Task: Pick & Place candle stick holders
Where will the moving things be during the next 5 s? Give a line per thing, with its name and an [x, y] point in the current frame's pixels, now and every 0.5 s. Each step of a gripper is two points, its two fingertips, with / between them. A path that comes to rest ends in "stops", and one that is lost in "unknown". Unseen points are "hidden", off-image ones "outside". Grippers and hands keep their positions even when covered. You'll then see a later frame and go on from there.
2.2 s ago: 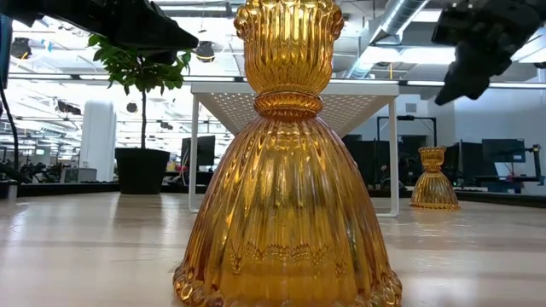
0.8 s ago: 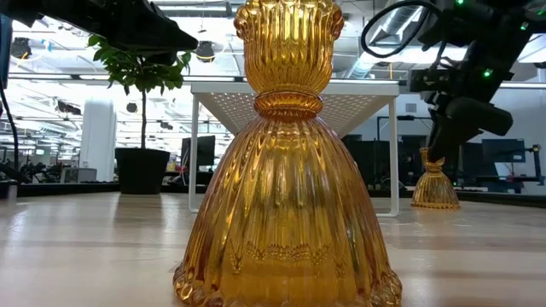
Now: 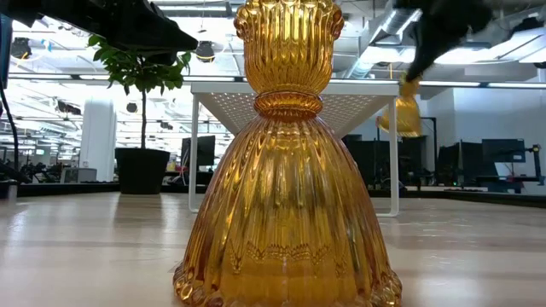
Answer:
amber glass candlestick holder: [402, 108] [369, 61] [346, 62] [331, 63] stops
robot's left gripper: [204, 28]/[204, 28] [204, 28]/[204, 28] [204, 28]/[204, 28] [204, 28]/[204, 28] [204, 28]/[204, 28] [204, 28]/[204, 28] [204, 28]/[204, 28] [204, 28]/[204, 28] outside outside outside
robot's right gripper: [408, 81]/[408, 81] [374, 41]/[374, 41] [350, 39]/[349, 39] [338, 42]/[337, 42] [345, 33]/[337, 36] outside outside/[406, 0] [404, 30]/[404, 31] [405, 55]/[405, 55] [399, 71]/[399, 71] [392, 80]/[392, 80]

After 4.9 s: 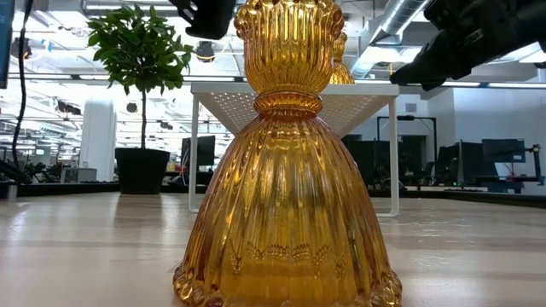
amber glass candlestick holder: [288, 166] [288, 166] [288, 166] [286, 166] [286, 168] [278, 169] [257, 170] [235, 171] stops
robot's left gripper: outside outside outside outside outside [297, 26]/[297, 26] [273, 47]/[273, 47] outside outside outside outside

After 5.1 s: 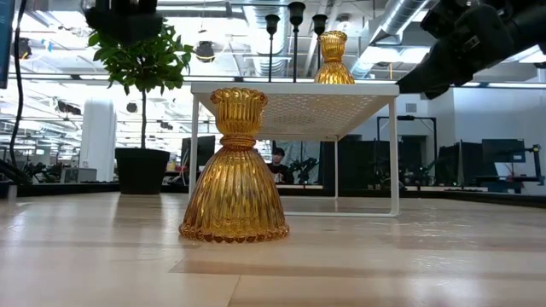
amber glass candlestick holder: [235, 171] [235, 171] [235, 171] [235, 171] [235, 171] [244, 171] [250, 145] [253, 103] [259, 57] [273, 5] [252, 12]
robot's left gripper: outside [238, 15]/[238, 15] [215, 31]/[215, 31] [226, 51]/[236, 36] [222, 58]/[240, 32] [224, 87]/[246, 57] [254, 109]/[279, 73] [266, 55]/[270, 49] [213, 0]/outside outside outside
robot's right gripper: [394, 89]/[394, 89] [393, 108]/[393, 108] [394, 131]/[394, 131] [390, 125]/[390, 125] [391, 126]/[391, 126] [392, 127]/[392, 127] stops

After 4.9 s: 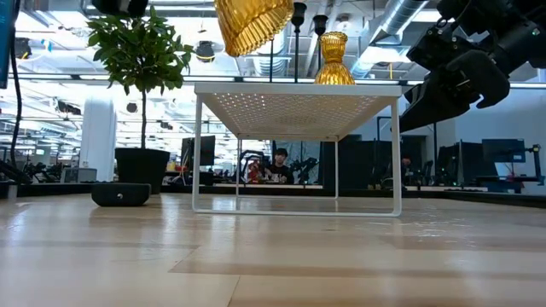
amber glass candlestick holder: [251, 12] [258, 11] [260, 30] [262, 49] [262, 57] [262, 59] [262, 61] [269, 62] stops
robot's left gripper: outside outside [241, 2]/outside [253, 28]/[255, 26] [256, 39]/[259, 36] [255, 40]/[261, 34] [258, 40]/[265, 32] outside outside outside outside
robot's right gripper: [394, 130]/[394, 130] [393, 128]/[393, 128] [391, 126]/[391, 126] [392, 127]/[392, 127] [394, 130]/[394, 130] [394, 131]/[394, 131] [394, 131]/[394, 131] [394, 131]/[394, 131] [404, 143]/[404, 143] [410, 102]/[410, 102] [439, 56]/[439, 56]

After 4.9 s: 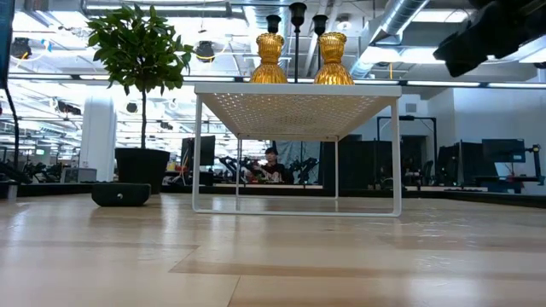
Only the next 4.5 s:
robot's left gripper: outside outside [135, 22]/[134, 22] [130, 55]/[129, 55] [128, 66]/[128, 65] [123, 61]/[122, 60] stops
robot's right gripper: [435, 56]/[435, 56] [446, 37]/[446, 37] [460, 19]/[460, 19] [457, 22]/[457, 22] [448, 52]/[448, 52] [464, 77]/[464, 77] stops

